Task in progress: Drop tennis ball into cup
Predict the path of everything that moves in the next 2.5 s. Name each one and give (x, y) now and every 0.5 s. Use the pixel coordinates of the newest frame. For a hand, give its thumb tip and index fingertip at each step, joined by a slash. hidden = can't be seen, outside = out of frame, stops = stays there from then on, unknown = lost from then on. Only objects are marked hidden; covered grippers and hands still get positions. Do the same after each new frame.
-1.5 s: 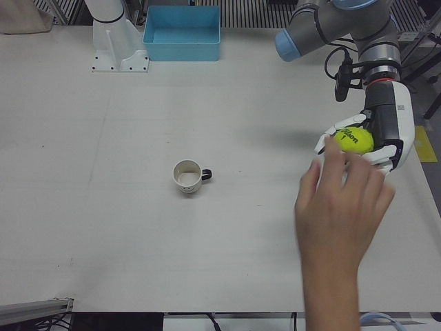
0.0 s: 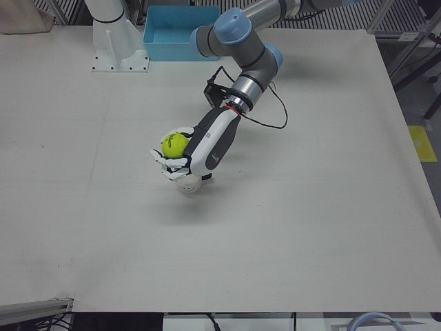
yellow tennis ball: (175, 146) (170, 143) (179, 158) (188, 173) (190, 177) (190, 177)
five-fingered robot hand: (161, 143)/(151, 150) (157, 138)/(146, 148) (154, 132)/(147, 165) (152, 126)/(148, 182) (191, 135)/(209, 204) (245, 149)/(289, 227)

